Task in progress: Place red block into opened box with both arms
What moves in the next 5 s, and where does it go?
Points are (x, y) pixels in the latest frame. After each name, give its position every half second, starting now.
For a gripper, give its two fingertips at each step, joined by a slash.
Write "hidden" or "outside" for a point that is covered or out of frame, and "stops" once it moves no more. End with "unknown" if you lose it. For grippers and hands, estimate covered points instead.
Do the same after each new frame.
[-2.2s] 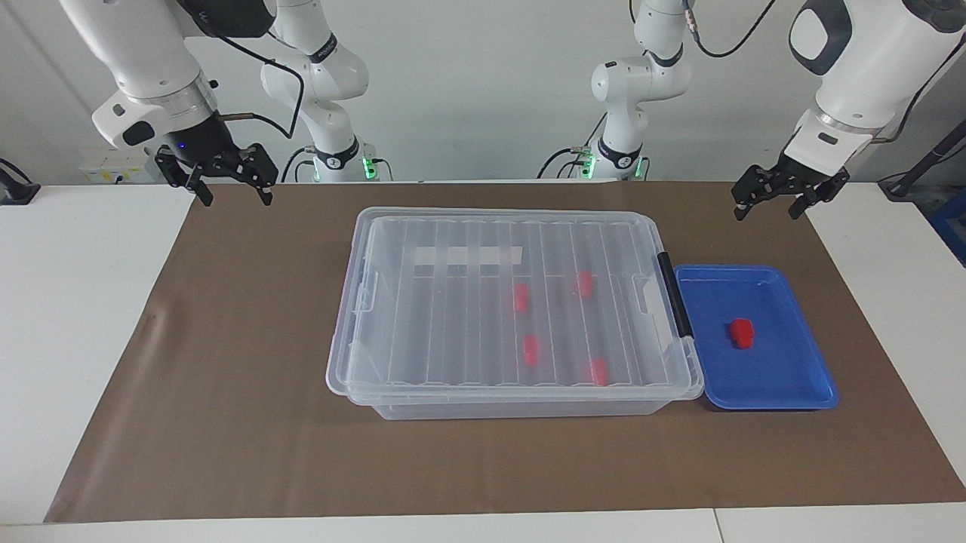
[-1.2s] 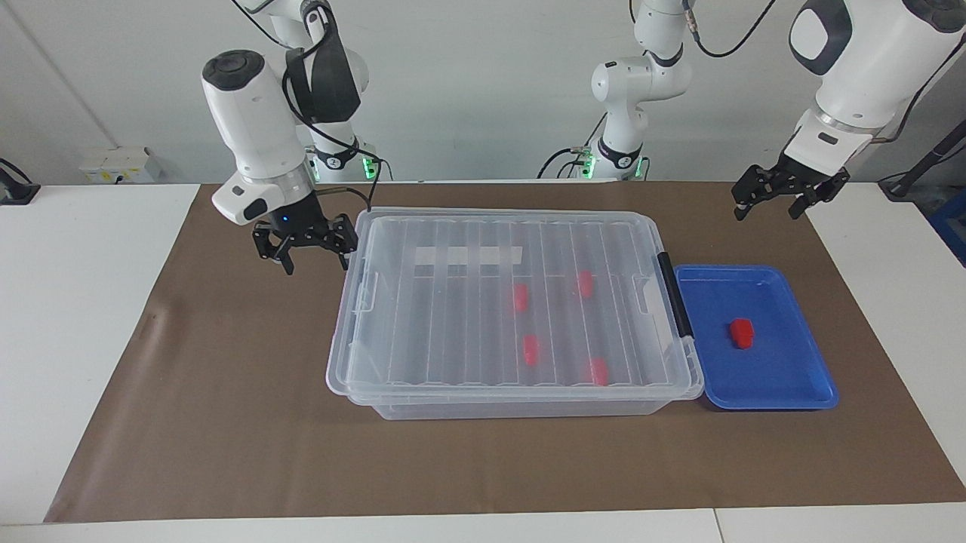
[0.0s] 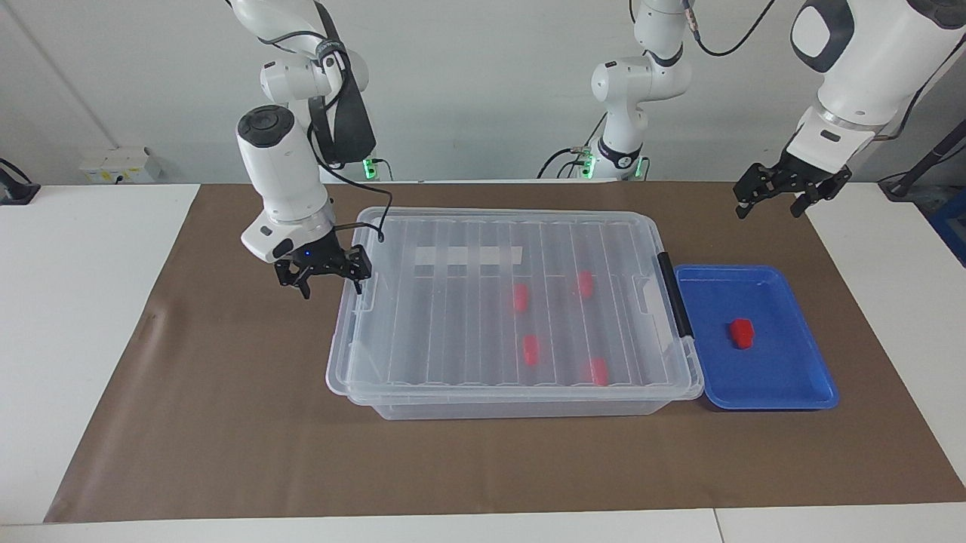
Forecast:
clear plastic lid: (510, 305) (491, 305) (469, 305) (451, 305) (432, 305) (418, 304) (411, 303) (403, 303) (397, 303) stops
red block: (741, 333) (741, 333) (741, 333) (741, 333) (741, 333) (741, 333) (741, 333) (742, 333) (745, 332) (761, 311) (739, 289)
robot's left gripper: (745, 214)/(795, 212) (749, 213)/(799, 210) (748, 212)/(798, 209) (777, 232)/(826, 226) (752, 279)/(797, 273) (744, 306)/(787, 304) (729, 326)/(769, 325) (727, 329)/(765, 327) (736, 333)/(750, 332) (759, 310)/(773, 307) (728, 283)/(742, 277)
robot's right gripper: (309, 295)/(357, 291) (287, 298)/(337, 296) (267, 298)/(317, 298) (248, 296)/(298, 298) (232, 292)/(281, 294) (219, 290)/(269, 292) (215, 286)/(265, 290) (206, 284)/(256, 288) (200, 282)/(251, 287) (194, 278)/(246, 283) (187, 246)/(241, 251)

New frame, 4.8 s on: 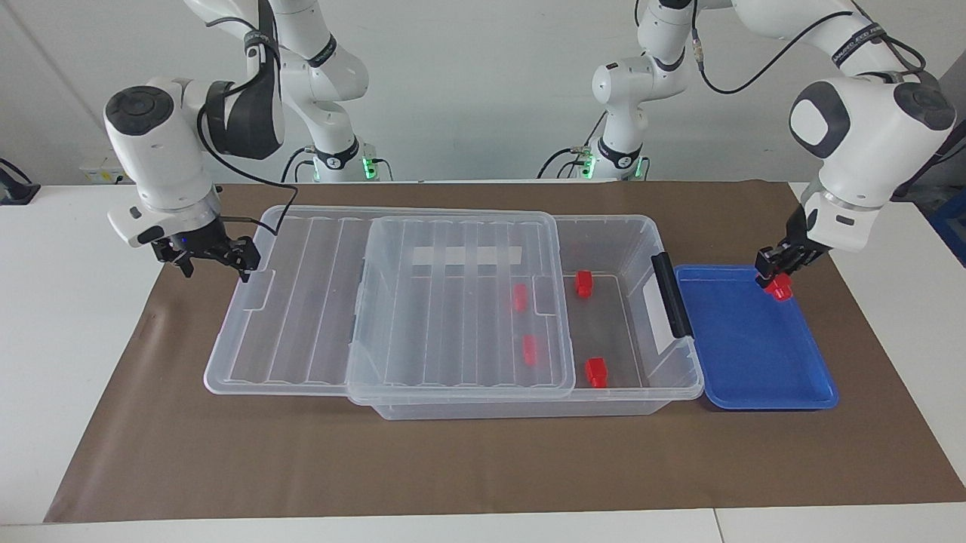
red block: (777, 287) (694, 292) (643, 305) (618, 308) (613, 313) (605, 318) (593, 323) stops
robot's left gripper: (763, 283)/(778, 278) (679, 291)/(692, 285) (629, 311)/(642, 306) (604, 310)/(615, 304) (607, 315)/(618, 309) (587, 320)/(600, 315) (581, 326)/(594, 322) (576, 328)/(607, 317) (591, 329)/(626, 314) (603, 312)/(636, 292) (655, 281)/(688, 255)
robot's right gripper: (191, 272)/(244, 278) (172, 198)/(229, 204) (172, 184)/(229, 190) (177, 185)/(234, 190) (182, 185)/(239, 190) stops

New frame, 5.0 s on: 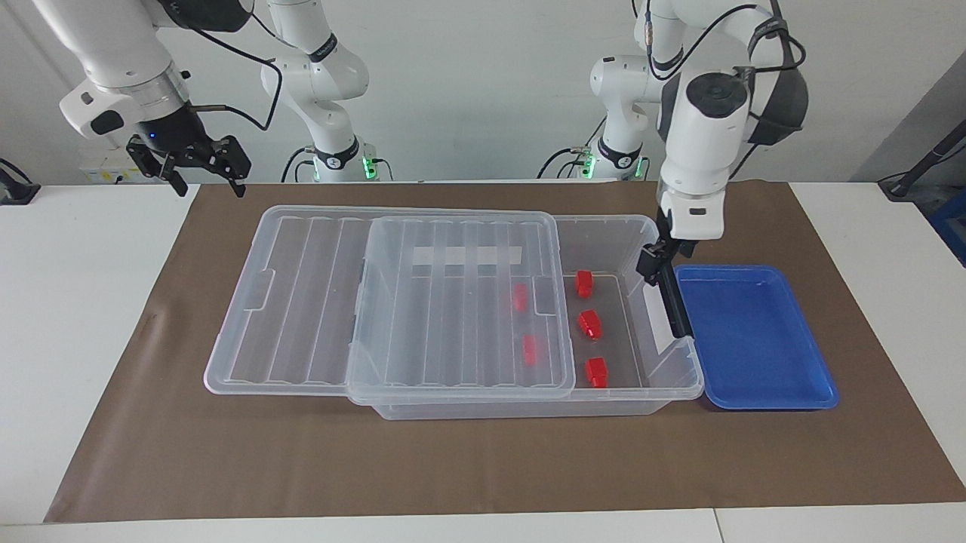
clear plastic lid: (395, 303) (395, 303) (395, 303) (395, 303) (403, 303) (430, 304) (458, 305) (479, 305) (493, 305) (504, 305) (512, 305)
robot's left gripper: (652, 282)/(684, 257) (756, 227)/(800, 214) (751, 215)/(800, 207) (740, 214)/(789, 208) stops
robot's right gripper: (187, 191)/(240, 192) (177, 227)/(193, 227) (206, 283)/(206, 283) (215, 303)/(215, 303) (230, 310)/(231, 310) (261, 311)/(261, 311) (290, 314)/(291, 314) (313, 311)/(314, 311) (326, 310)/(327, 310) (334, 309)/(335, 309) (342, 308)/(342, 307)

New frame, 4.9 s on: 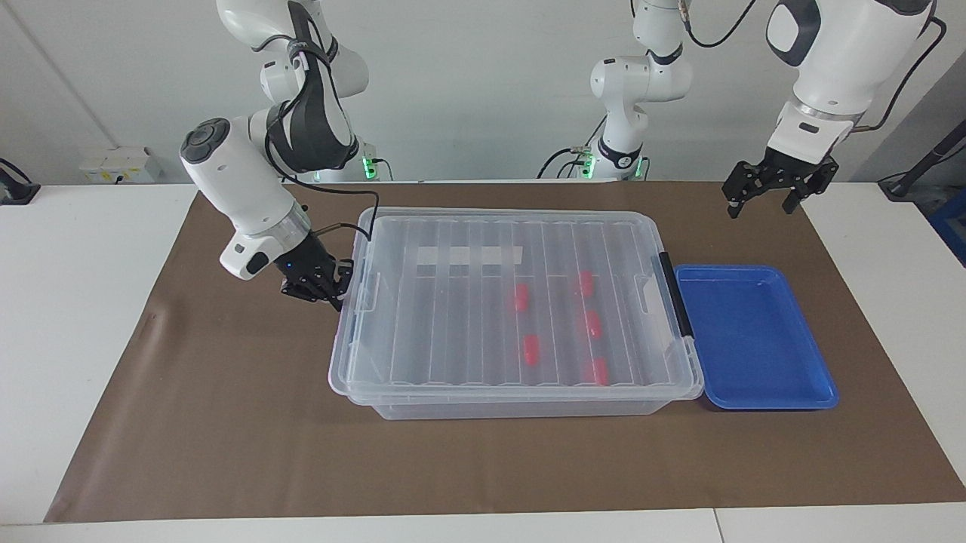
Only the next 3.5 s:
robot's right gripper: (342, 308)/(342, 307) (339, 308)/(340, 308) (276, 282)/(282, 281) (208, 213)/(254, 213) (185, 195)/(240, 195) stops

